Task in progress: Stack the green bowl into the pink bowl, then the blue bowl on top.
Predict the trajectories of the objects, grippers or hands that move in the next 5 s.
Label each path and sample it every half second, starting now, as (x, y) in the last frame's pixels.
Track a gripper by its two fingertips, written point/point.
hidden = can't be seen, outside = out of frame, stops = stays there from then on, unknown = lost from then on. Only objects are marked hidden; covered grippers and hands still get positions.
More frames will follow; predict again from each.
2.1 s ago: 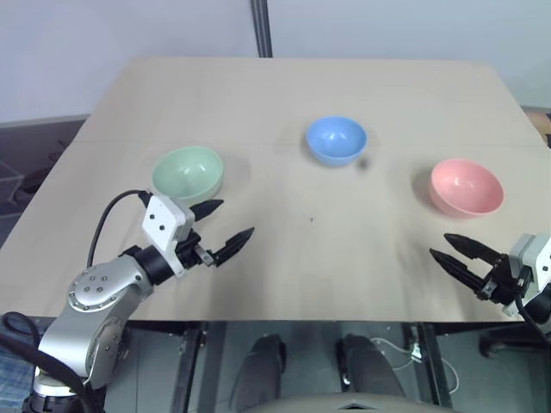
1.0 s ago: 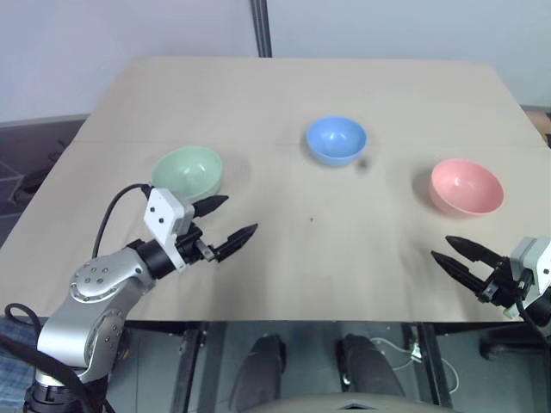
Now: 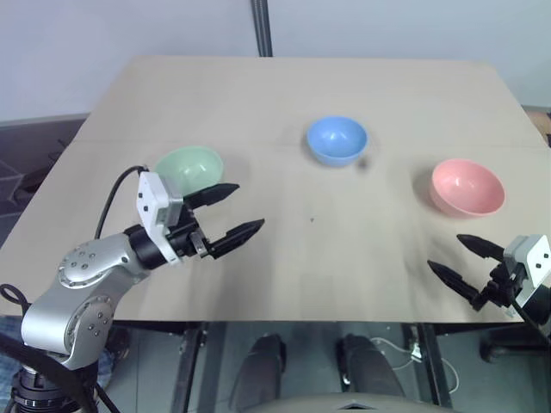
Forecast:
pink bowl: (466, 188) (466, 188) (461, 184) (452, 177) (390, 189) (332, 209) (322, 215) stops
green bowl: (188, 176) (188, 176) (188, 176) (188, 176) (188, 176) (188, 176) (188, 176) (188, 176) (186, 176) (177, 177) (177, 175)
left gripper: (240, 185)/(265, 219) (239, 182)/(264, 218) (245, 185)/(267, 225) (250, 188)/(270, 229) (251, 189)/(271, 230) (252, 195)/(271, 236) (250, 198)/(269, 238) (221, 188)/(246, 220) (186, 180)/(215, 201) (188, 197)/(205, 208) (191, 192)/(204, 196)
right gripper: (456, 235)/(427, 261) (471, 201)/(437, 227) (456, 185)/(433, 209) (431, 186)/(421, 200) (377, 203)/(366, 214) (321, 223)/(313, 244) (336, 205)/(324, 240) (397, 176)/(381, 214) (455, 155)/(436, 193) (455, 155)/(433, 192) (451, 163)/(431, 202)

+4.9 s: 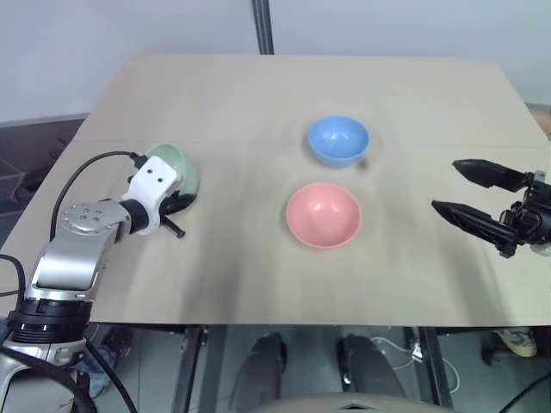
green bowl: (168, 175) (233, 175) (297, 182) (311, 196) (322, 207) stops
blue bowl: (336, 140) (336, 140) (336, 140) (336, 140) (336, 140) (336, 140) (331, 138) (330, 135) (336, 137) (331, 172) (324, 207)
left gripper: (183, 191)/(197, 195) (235, 198)/(245, 206) (278, 193)/(283, 210) (277, 164)/(281, 195) (251, 140)/(260, 177) (174, 145)/(199, 166) (172, 160)/(195, 182) (181, 163)/(203, 186) (188, 159)/(209, 184) (208, 161)/(224, 191) (226, 163)/(238, 195)
right gripper: (452, 163)/(431, 202) (447, 163)/(427, 204) (442, 165)/(422, 205) (441, 167)/(422, 207) (439, 169)/(419, 206) (419, 154)/(393, 180) (348, 128)/(333, 165) (333, 143)/(322, 165) (329, 158)/(323, 167) (330, 199)/(326, 209) (323, 223)/(325, 247)

